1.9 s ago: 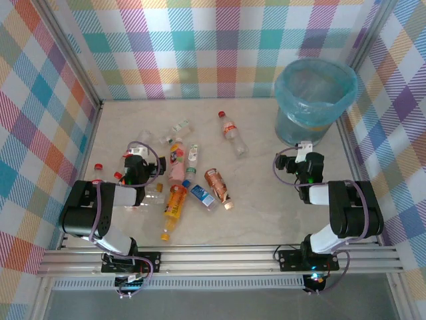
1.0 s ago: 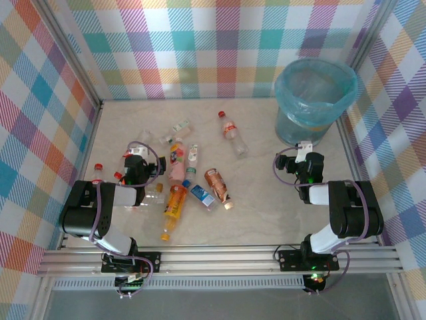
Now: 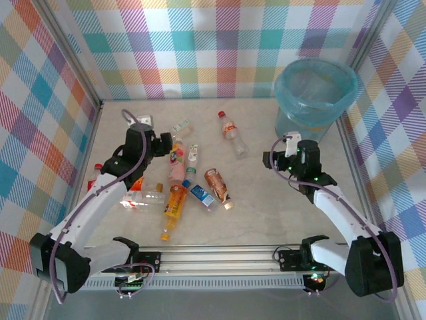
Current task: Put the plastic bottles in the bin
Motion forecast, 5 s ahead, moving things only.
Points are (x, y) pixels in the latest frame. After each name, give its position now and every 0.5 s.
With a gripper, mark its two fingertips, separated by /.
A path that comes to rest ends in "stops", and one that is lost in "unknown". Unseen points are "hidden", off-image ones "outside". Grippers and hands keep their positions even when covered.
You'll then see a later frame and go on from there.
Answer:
orange juice bottle with yellow cap: (174, 210) (174, 210) (174, 210) (174, 210) (173, 203) (183, 181) (196, 156) (206, 142) (212, 143) (225, 134) (247, 111)
robot's left gripper: (143, 138)/(165, 136) (153, 197)/(175, 199) (159, 215)/(180, 215) (162, 222)/(179, 222) (165, 217)/(179, 217) (166, 181)/(180, 184) (191, 151)/(202, 160) (200, 151)/(210, 162) (206, 155)/(214, 166) (215, 149)/(224, 161) (219, 124)/(233, 142)
robot's right gripper: (266, 152)/(285, 149) (246, 160)/(265, 154) (242, 157)/(260, 152) (242, 157)/(261, 153) (244, 158)/(263, 154) (233, 145)/(246, 139) (217, 142)/(224, 126) (211, 142)/(222, 128) (211, 140)/(220, 130) (219, 133)/(228, 125) (241, 109)/(254, 99)

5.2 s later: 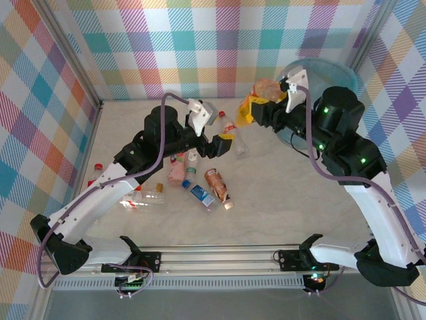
orange juice bottle with yellow cap: (256, 102) (312, 77) (310, 83) (306, 87) (298, 102) (294, 111) (295, 116) (296, 120) stops
bin with blue liner: (314, 101) (314, 101) (314, 101) (310, 105) (308, 110) stops
robot's left gripper: (218, 118)/(233, 136) (223, 118)/(238, 134) (226, 123)/(241, 138) (228, 126)/(242, 141) (228, 129)/(242, 143) (228, 130)/(242, 144) (225, 131)/(239, 145) (192, 136)/(212, 142) (141, 187)/(160, 181) (137, 210)/(149, 192) (142, 211)/(151, 191)
robot's right gripper: (252, 97)/(268, 86) (300, 61)/(320, 56) (303, 71)/(320, 69) (301, 74)/(318, 75) (292, 90)/(308, 91) (285, 97)/(303, 99) (285, 95)/(304, 97) (274, 93)/(295, 93) (216, 139)/(231, 133) (205, 159)/(219, 153) (206, 165)/(220, 158)

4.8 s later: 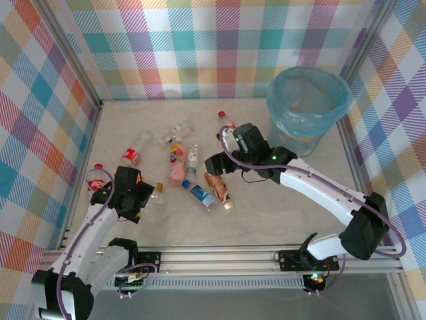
clear water bottle with red and white label: (137, 199) (137, 199) (136, 203) (128, 198) (154, 167) (181, 136) (202, 121) (214, 129) (219, 132) (220, 132) (225, 133)
clear bottle with orange label and gold cap: (138, 183) (138, 183) (139, 181) (140, 181) (142, 179) (144, 178) (145, 177) hidden hidden hidden hidden
robot's left gripper: (140, 212)/(149, 192) (144, 210)/(153, 192) (144, 216)/(153, 199) (141, 208)/(148, 196) (117, 174)/(128, 163) (156, 132)/(172, 133) (198, 142)/(211, 152) (207, 147)/(218, 159) (209, 147)/(219, 160) (208, 147)/(219, 161) (206, 141)/(223, 160)
robot's right gripper: (206, 164)/(220, 158) (207, 167)/(221, 160) (207, 167)/(221, 160) (208, 167)/(222, 160) (207, 155)/(221, 146) (215, 125)/(231, 108) (222, 119)/(238, 102) (222, 115)/(234, 105) (224, 114)/(232, 107) (226, 113)/(231, 108) (233, 112)/(238, 108)

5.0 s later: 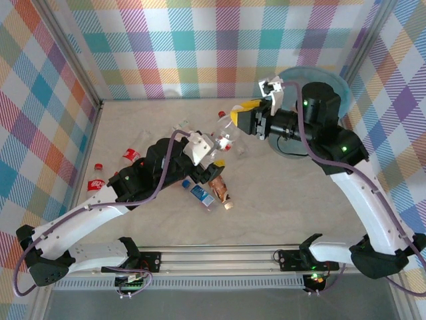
clear water bottle with red and white label: (225, 133) (244, 117) (286, 81) (294, 90) (302, 100) (301, 108) (299, 115) stops
robot's left gripper: (206, 142)/(223, 160) (204, 135)/(223, 156) (199, 132)/(219, 153) (196, 134)/(217, 154) (203, 138)/(223, 157) (205, 139)/(225, 158) (203, 139)/(224, 156) (183, 139)/(208, 151) (143, 151)/(170, 151) (137, 174)/(158, 167) (140, 185)/(158, 179)
robot's right gripper: (233, 112)/(238, 108) (256, 96)/(263, 91) (288, 59)/(298, 55) (303, 66)/(312, 63) (302, 92)/(311, 91) (301, 100)/(316, 99) (298, 102)/(314, 102) (295, 100)/(310, 100) (244, 125)/(256, 121) (230, 140)/(243, 135) (231, 143)/(245, 138)

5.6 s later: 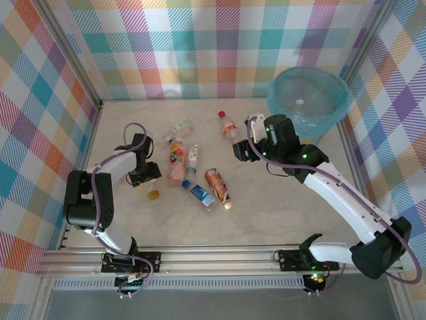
clear bottle with orange label and gold cap: (146, 176) (143, 167) (142, 151) (165, 147) (193, 152) (204, 153) (208, 153) (212, 149) (220, 141) (242, 122) (298, 87)
robot's left gripper: (141, 182)/(155, 177) (135, 172)/(149, 166) (134, 156)/(147, 151) (161, 147)/(174, 149) (193, 149)/(203, 158) (201, 151)/(211, 161) (205, 151)/(215, 162) (204, 145)/(217, 160) (189, 137)/(208, 157) (185, 134)/(205, 154) (184, 133)/(205, 152)
robot's right gripper: (235, 146)/(249, 139) (237, 144)/(252, 137) (237, 143)/(251, 136) (229, 141)/(242, 133) (214, 146)/(223, 135) (210, 150)/(217, 140) (207, 151)/(213, 143) (210, 146)/(216, 139) (220, 136)/(228, 128) (241, 118)/(254, 109) (292, 79)/(311, 74)

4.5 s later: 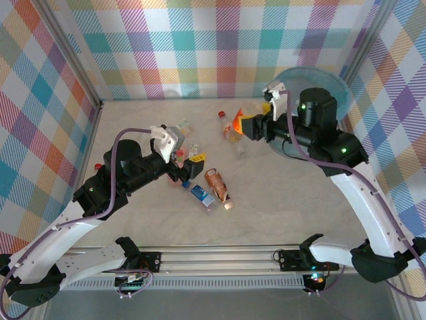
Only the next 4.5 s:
clear bottle with orange label and gold cap: (242, 122) (298, 87) (302, 98) (300, 105) (298, 107) (291, 105) (289, 105) (289, 105) hidden (289, 105)
robot's left gripper: (185, 134)/(205, 154) (184, 133)/(205, 152) (182, 134)/(204, 152) (180, 133)/(203, 150) (180, 132)/(203, 149) (176, 131)/(201, 146) (174, 131)/(199, 144) (164, 127)/(191, 134) (100, 153)/(125, 143) (88, 194)/(110, 180)
robot's right gripper: (241, 118)/(253, 109) (291, 80)/(311, 74) (297, 92)/(314, 89) (296, 104)/(312, 103) (294, 106)/(312, 107) (291, 107)/(309, 108) (293, 102)/(312, 103) (291, 99)/(309, 99) (234, 114)/(248, 111) (207, 127)/(219, 122)

